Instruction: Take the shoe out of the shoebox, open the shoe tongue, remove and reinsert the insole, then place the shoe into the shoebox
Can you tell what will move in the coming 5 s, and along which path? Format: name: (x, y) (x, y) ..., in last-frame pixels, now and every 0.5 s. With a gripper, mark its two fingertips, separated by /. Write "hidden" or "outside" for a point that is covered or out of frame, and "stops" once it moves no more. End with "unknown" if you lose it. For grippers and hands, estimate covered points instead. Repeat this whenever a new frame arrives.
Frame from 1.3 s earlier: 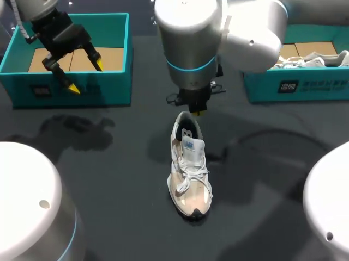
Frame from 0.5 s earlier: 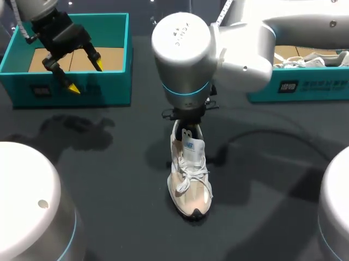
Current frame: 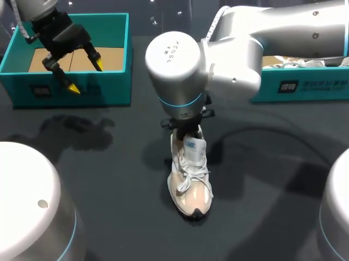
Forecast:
robot's right gripper: (190, 133)/(190, 133) (189, 132)/(189, 132) (195, 137)/(195, 137) (191, 142)/(191, 142) (195, 136)/(196, 136) (194, 143)/(194, 143) (191, 131)/(191, 131) (194, 137)/(194, 137) (191, 143)/(191, 143) (194, 137)/(194, 137) (199, 144)/(199, 144)

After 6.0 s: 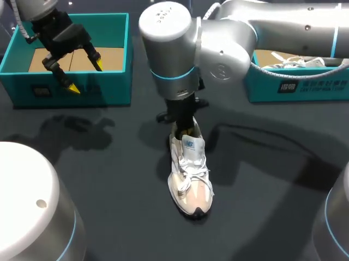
robot's right gripper: (186, 134)/(186, 134) (188, 144)/(188, 144) (188, 150)/(188, 150) (188, 142)/(188, 142) (185, 142)/(193, 140) (182, 145)/(194, 143) (178, 147)/(198, 143) (173, 149)/(201, 143) (175, 150)/(204, 145) (176, 157)/(207, 153) (178, 168)/(211, 166)

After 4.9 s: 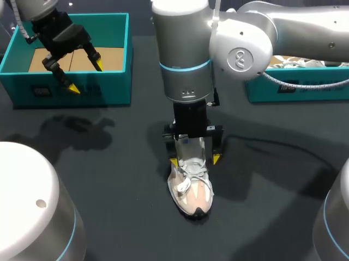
robot's right gripper: (178, 166)/(210, 163) (189, 171)/(206, 170) (188, 157)/(200, 154) (188, 151)/(198, 149) (189, 146)/(198, 144) (189, 145)/(198, 142) (190, 131)/(200, 124) (187, 127)/(199, 101) (191, 127)/(198, 99) (189, 121)/(187, 92) (193, 117)/(185, 91)

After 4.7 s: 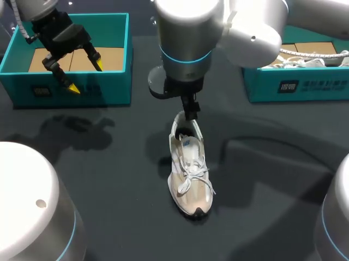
beige and white sneaker: (189, 166) (189, 166) (189, 166) (189, 166) (189, 166) (189, 166) (189, 166) (196, 165) (202, 150) (213, 140) (224, 121)
black insole: (190, 168) (190, 168) (190, 168) (190, 168) (190, 168) (190, 168) (190, 168) (195, 167) (202, 152) (213, 142) hidden
robot's right gripper: (189, 119)/(183, 91) (193, 116)/(185, 91) (190, 125)/(183, 101) (187, 126)/(182, 106) (185, 129)/(181, 114) (184, 130)/(181, 120) (184, 133)/(182, 123) (183, 130)/(182, 126) (191, 115)/(191, 110) (208, 101)/(208, 97) (216, 88)/(216, 84)

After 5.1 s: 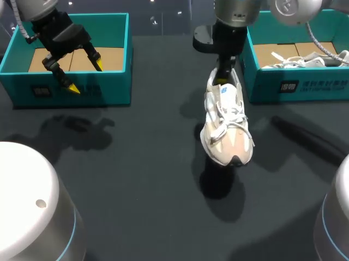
beige and white sneaker: (226, 119) (245, 100) (264, 82) (286, 69) (304, 55) (319, 37) (326, 29) (341, 18) (344, 10) (341, 5) (333, 4)
robot's right gripper: (220, 83)/(219, 79) (235, 63)/(235, 59) (255, 51)/(254, 48) (276, 39)/(274, 35) (279, 32)/(278, 29) (299, 9)/(297, 6) (300, 7)/(299, 3) outside outside outside outside

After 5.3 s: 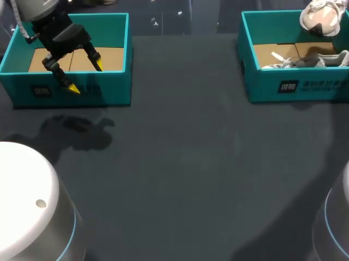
beige and white sneaker: (329, 3) (321, 8) (313, 12) (307, 13) (304, 13) (303, 14) (303, 18) (300, 25) (297, 29) (294, 34) (293, 37)
robot's right gripper: outside outside outside outside (346, 1)/outside (347, 2)/outside (348, 7)/outside (342, 15)/(348, 13) (336, 22)/(341, 21) (329, 25)/(334, 24) (327, 32)/(332, 31)

